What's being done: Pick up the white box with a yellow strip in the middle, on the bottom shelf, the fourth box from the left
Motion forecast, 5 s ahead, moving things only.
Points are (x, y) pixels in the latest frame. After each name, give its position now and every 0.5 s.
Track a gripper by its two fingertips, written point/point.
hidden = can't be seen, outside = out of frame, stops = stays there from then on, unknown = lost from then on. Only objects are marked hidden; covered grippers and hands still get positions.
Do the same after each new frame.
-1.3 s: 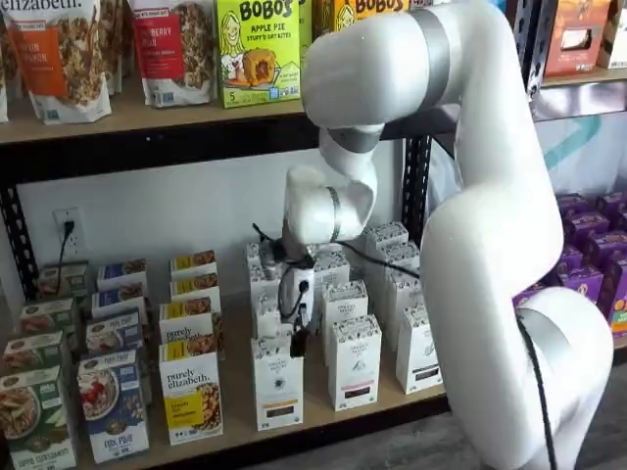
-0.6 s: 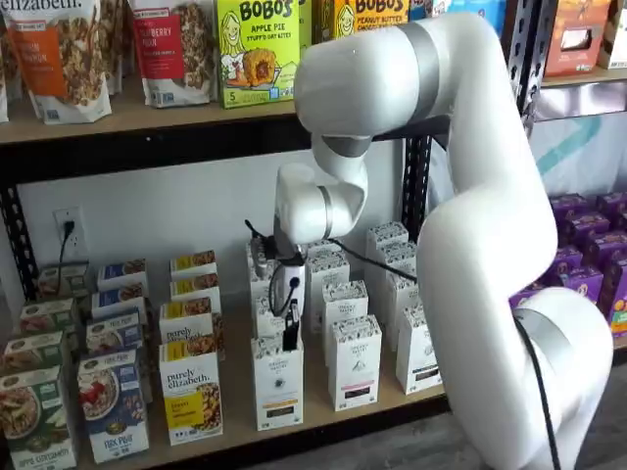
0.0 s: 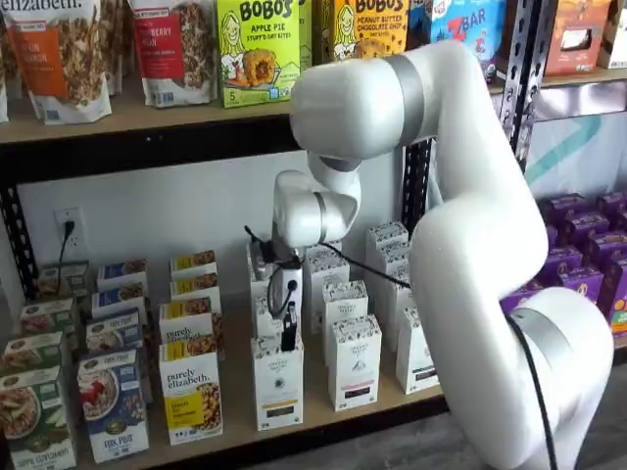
gripper: (288, 346)/(279, 317) (286, 353)/(278, 325) (287, 355)/(279, 327) (288, 359)/(280, 332) (288, 364)/(280, 336) (286, 364)/(280, 342) (286, 365)/(280, 343) (284, 363)/(280, 347) (287, 363)/(282, 347) (290, 368)/(285, 351) (293, 368)/(288, 351)

